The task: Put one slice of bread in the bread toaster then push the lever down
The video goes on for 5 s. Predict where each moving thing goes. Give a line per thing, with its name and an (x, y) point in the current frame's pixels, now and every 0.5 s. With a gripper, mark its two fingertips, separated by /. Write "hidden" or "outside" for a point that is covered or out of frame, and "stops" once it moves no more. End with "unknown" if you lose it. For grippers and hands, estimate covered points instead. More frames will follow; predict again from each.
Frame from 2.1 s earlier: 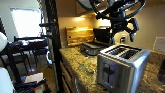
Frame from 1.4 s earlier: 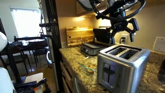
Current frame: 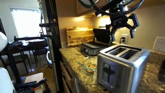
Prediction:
gripper: (132, 38)/(115, 41) (133, 41)/(115, 43) (135, 42)/(115, 44) (133, 41)/(113, 42) (129, 41)/(109, 43) (126, 45)/(106, 45) (121, 47)/(102, 47) (115, 52)/(105, 51) (110, 54)/(109, 54) (109, 56)/(108, 56) (109, 56)/(108, 56)

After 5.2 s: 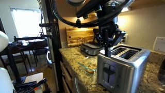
gripper: (109, 56)/(108, 56) (108, 57)/(108, 57) (108, 60)/(107, 60) (107, 62)/(107, 62) (108, 64)/(107, 64) (107, 65)/(107, 64) (108, 64)/(108, 64) (109, 65)/(108, 65) (109, 69)/(108, 68) (109, 71)/(109, 70) (108, 73)/(107, 73)

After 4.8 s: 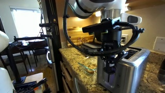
gripper: (109, 71)/(108, 71) (108, 74)/(107, 73) (108, 74)/(107, 73) (107, 75)/(107, 74) (107, 75)/(107, 74) (109, 77)/(105, 75) (109, 78)/(104, 75) (113, 79)/(101, 72) (107, 78)/(102, 75) (105, 76)/(104, 76) (105, 76)/(104, 75)

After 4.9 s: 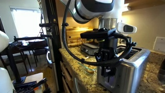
stainless steel toaster: (122, 69) (122, 69) (122, 69) (123, 69) (123, 69) (124, 69) (124, 69) (125, 68) (126, 68) stops
black toaster lever: (109, 73) (109, 72) (109, 72) (109, 72) (110, 72) (110, 73) (110, 75) (111, 76) (112, 78) stops
gripper: (105, 76)/(104, 75) (107, 72)/(106, 72) (109, 68)/(108, 68) (109, 68)/(108, 68) (108, 68)/(108, 68) (108, 74)/(107, 73) (108, 77)/(107, 77) (107, 78)/(107, 78) (109, 80)/(108, 79) stops

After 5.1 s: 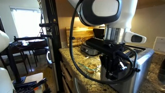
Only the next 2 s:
gripper: (108, 78)/(108, 77) (105, 74)/(104, 73) (99, 68)/(99, 68) (93, 63)/(91, 62) (92, 62)/(87, 59)

